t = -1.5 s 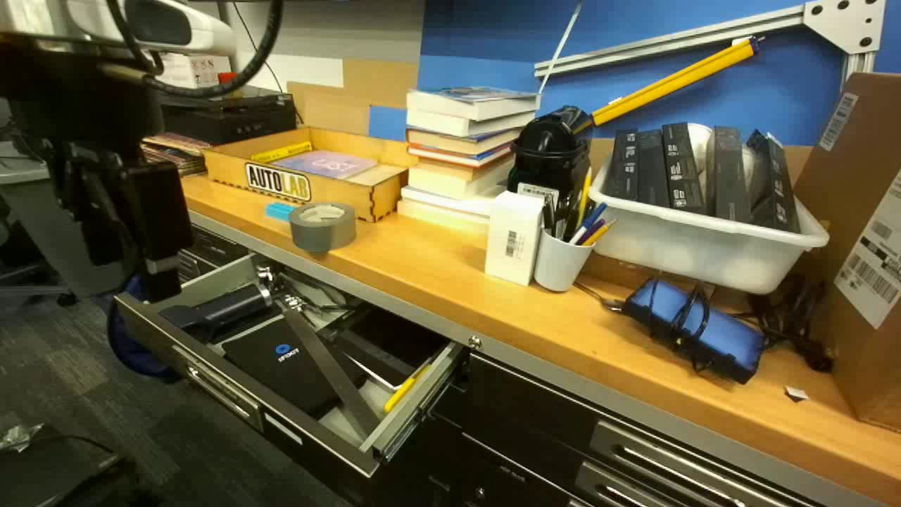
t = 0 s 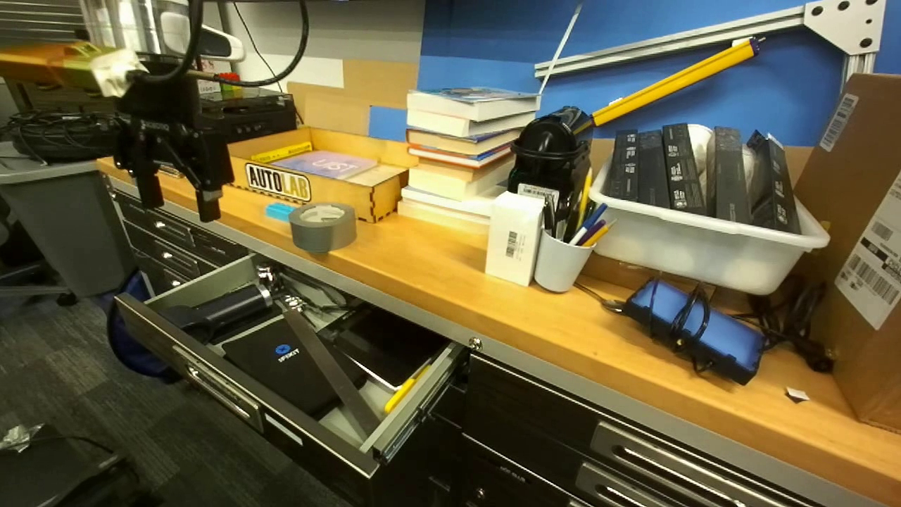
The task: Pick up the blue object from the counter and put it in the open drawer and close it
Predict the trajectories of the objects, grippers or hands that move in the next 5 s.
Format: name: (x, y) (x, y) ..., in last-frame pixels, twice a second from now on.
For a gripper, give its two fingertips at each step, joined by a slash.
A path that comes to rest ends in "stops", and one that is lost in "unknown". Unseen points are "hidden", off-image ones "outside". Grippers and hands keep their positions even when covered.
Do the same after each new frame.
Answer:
blue toy block: (282, 213) (282, 213) (282, 213) (282, 213) (282, 213) (282, 213) (276, 214) (255, 220) (252, 266) (274, 322) (276, 349)
gripper: (211, 219)/(158, 209) (238, 205)/(190, 196) (262, 202)/(219, 194) (287, 211)/(250, 202) (294, 214)/(260, 204) (301, 215)/(272, 206) (298, 214)/(275, 206) (272, 218)/(246, 210) (267, 269)/(243, 256) (289, 331)/(268, 308) (256, 359)/(226, 323)

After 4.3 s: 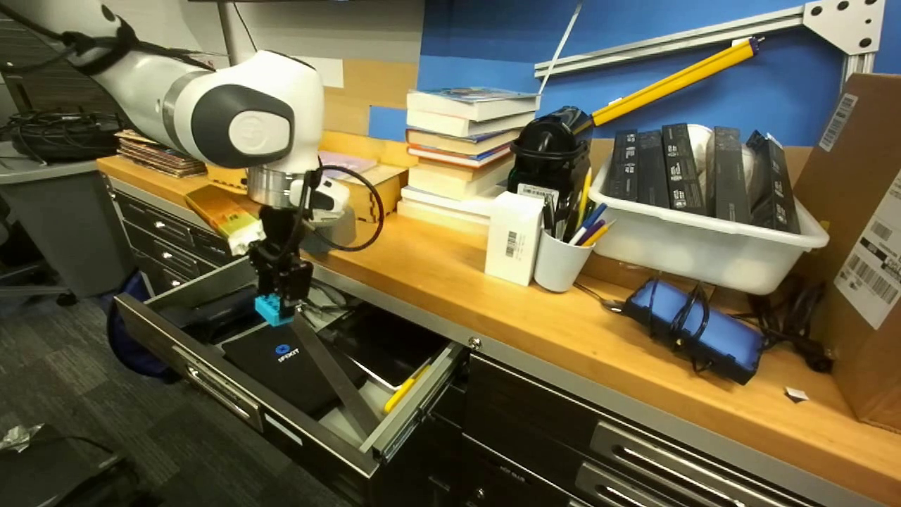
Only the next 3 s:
blue toy block: (273, 310) (274, 347) (279, 348) (284, 347) (300, 338) hidden hidden
black drawer with metal handle: (293, 358) (293, 358) (295, 356) (298, 355) (310, 347) (341, 329) (354, 320)
gripper: (286, 315)/(266, 297) (278, 347)/(250, 314) (209, 396)/(175, 355) (217, 450)/(182, 411) (241, 446)/(212, 406) (313, 395)/(297, 357) (341, 379)/(333, 343)

